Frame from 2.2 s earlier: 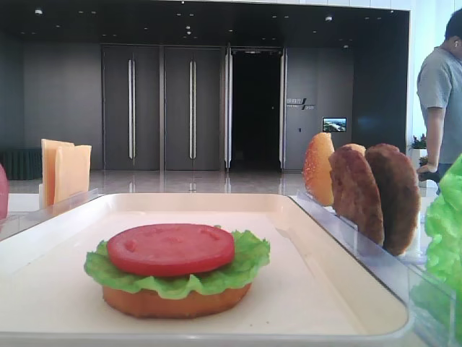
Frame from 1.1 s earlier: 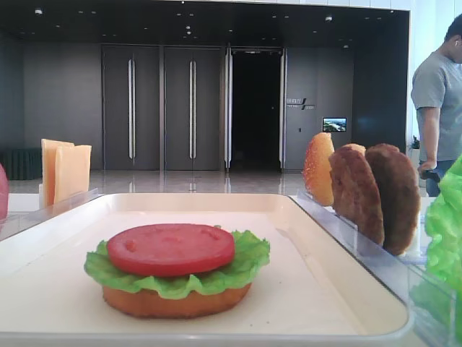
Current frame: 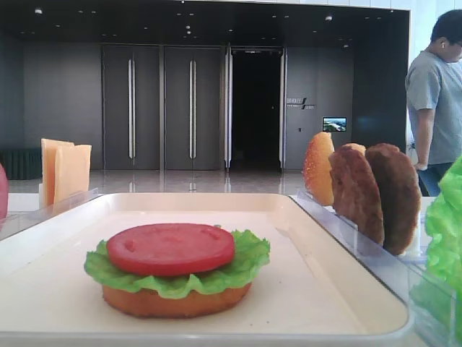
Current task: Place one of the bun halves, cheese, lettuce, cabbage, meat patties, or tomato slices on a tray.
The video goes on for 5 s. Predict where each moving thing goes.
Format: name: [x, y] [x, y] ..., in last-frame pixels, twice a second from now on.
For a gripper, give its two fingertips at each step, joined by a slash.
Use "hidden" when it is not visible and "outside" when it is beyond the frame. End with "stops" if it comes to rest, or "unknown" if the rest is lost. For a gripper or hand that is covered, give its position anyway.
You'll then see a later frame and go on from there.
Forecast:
robot's right gripper: outside outside outside [339, 30]/[385, 46] [321, 56]/[366, 71] [313, 62]/[357, 77] [311, 80]/[355, 93] [307, 108]/[351, 121] [303, 108]/[348, 120] [295, 113]/[340, 127] [295, 125]/[339, 138]

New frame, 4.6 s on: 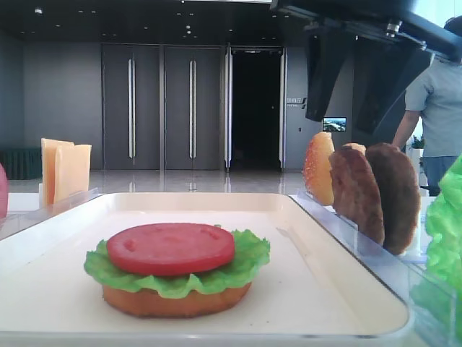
brown meat patty: [357, 197] [357, 197] [357, 197] [357, 196] [360, 181] [364, 139] [364, 78] [329, 43] [202, 36] hidden hidden
robot's right gripper: [295, 116]/[339, 129] [295, 141]/[340, 153] [299, 154]/[343, 165] [302, 175]/[340, 183] [319, 177]/[338, 181] [334, 70]/[349, 75] [340, 41]/[356, 47] outside outside outside outside/[109, 23]

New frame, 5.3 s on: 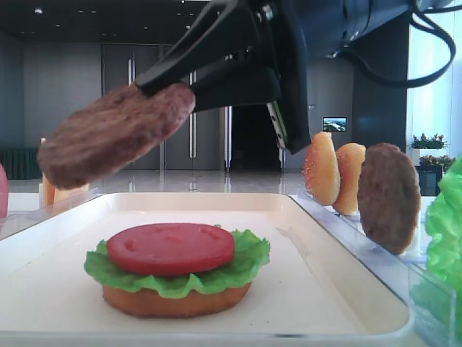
brown meat patty: [116, 134] [152, 172] [153, 201] [168, 203] [182, 204] [188, 214] [191, 225] [193, 233] stops
red tomato slice: [170, 249] [170, 249] [170, 249] [179, 248] [188, 247] stops
green lettuce leaf: [178, 265] [178, 265] [178, 265] [186, 262] [194, 260] stops
flat bun half: [176, 291] [176, 291] [176, 291] [184, 288] [192, 285] stops
robot's right gripper: [105, 66]/[115, 86] [136, 112]/[146, 128] [139, 137]/[149, 153] [170, 142]/[179, 157] [168, 139]/[180, 159] [164, 127]/[198, 180] [232, 37]/[266, 75] outside outside stops

